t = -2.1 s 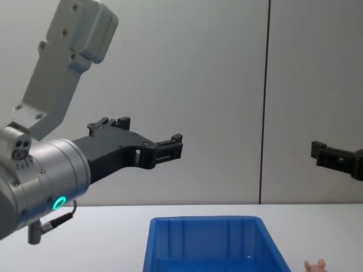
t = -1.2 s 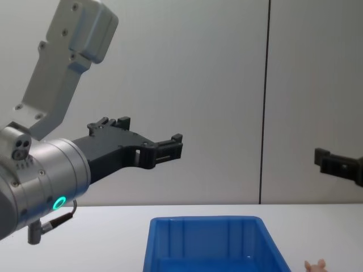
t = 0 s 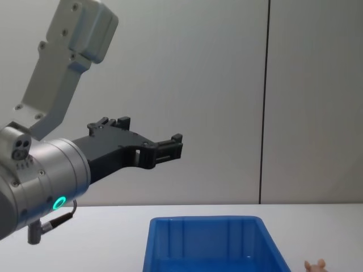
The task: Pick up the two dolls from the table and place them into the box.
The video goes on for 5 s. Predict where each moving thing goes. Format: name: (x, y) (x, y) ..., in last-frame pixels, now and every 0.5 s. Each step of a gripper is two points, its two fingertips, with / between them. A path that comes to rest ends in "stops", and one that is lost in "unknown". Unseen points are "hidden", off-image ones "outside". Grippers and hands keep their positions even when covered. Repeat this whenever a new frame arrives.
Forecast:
brown toy lion: hidden hidden hidden hidden hidden (360, 190) (320, 172) (266, 170) (233, 196) (213, 239) (201, 265)
right gripper: outside outside outside outside outside (361, 209)/(362, 196) (314, 190)/(334, 177) (261, 187)/(282, 173) (237, 187)/(261, 171) (233, 190)/(261, 170) (247, 198)/(278, 176)

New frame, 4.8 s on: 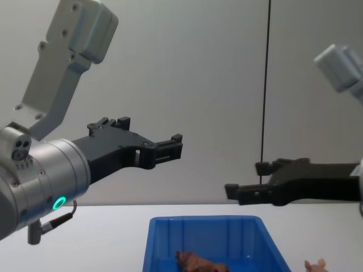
pink toy pig: (318, 270) (318, 270) (318, 270) (318, 270) (318, 270) (318, 270) (317, 269) (316, 248) (317, 215) (271, 182) (238, 223)
right gripper: (230, 192)/(260, 169) (273, 209)/(305, 187) (310, 236)/(344, 213) (352, 254)/(360, 232) outside outside outside outside (311, 236)/(334, 222) (268, 202)/(290, 188) (233, 197)/(254, 183)

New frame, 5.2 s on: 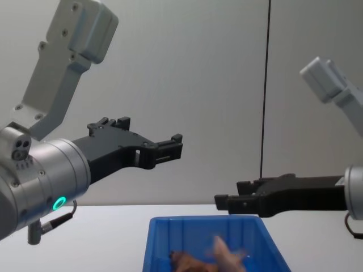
pink toy pig: (228, 260) (226, 263) (225, 267) stops
left gripper: (125, 122)/(178, 139) (125, 122)/(178, 139) (125, 122)/(178, 139) (121, 124)/(174, 142) (105, 134)/(158, 152) (55, 182)/(113, 199) (24, 233)/(84, 248) (28, 256)/(86, 265) (36, 269)/(92, 271) (51, 271)/(98, 271) (66, 271)/(92, 271)
right gripper: (220, 202)/(242, 188) (245, 196)/(271, 180) (270, 189)/(300, 172) (292, 184)/(325, 166) (303, 185)/(337, 167) (307, 186)/(340, 167) stops

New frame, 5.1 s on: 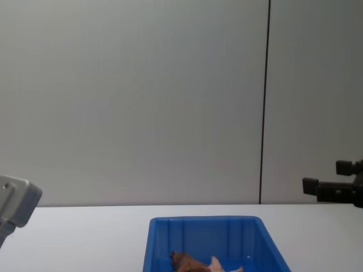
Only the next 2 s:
round blue toy: hidden hidden (108, 200) (169, 158) (209, 156)
left gripper: (69, 271)/(90, 271) (74, 233)/(95, 238) (100, 183)/(119, 191) (162, 139)/(180, 147) (201, 133)/(223, 141)

